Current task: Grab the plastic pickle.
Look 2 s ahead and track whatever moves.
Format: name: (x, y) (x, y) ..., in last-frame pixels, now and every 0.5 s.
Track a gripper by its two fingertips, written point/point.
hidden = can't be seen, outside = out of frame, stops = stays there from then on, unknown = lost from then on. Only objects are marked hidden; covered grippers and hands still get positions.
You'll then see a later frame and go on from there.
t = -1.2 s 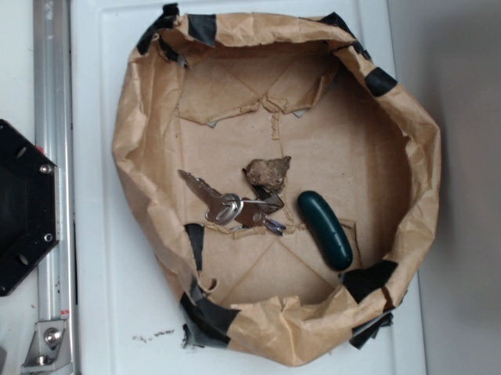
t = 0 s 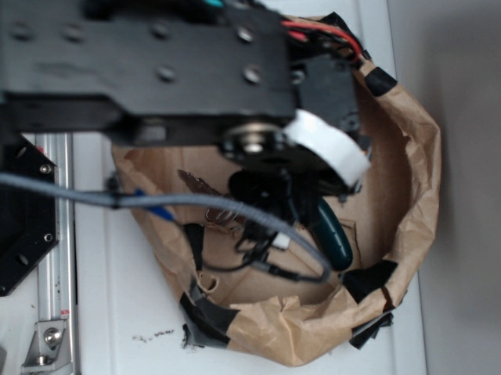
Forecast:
dark green plastic pickle: (326, 230) (326, 230) (326, 230) (320, 185) (316, 159)
black robot gripper: (244, 178)/(313, 191) (270, 189)/(333, 198) (299, 220)/(349, 227) (297, 179)/(337, 185) (296, 155)/(330, 160)

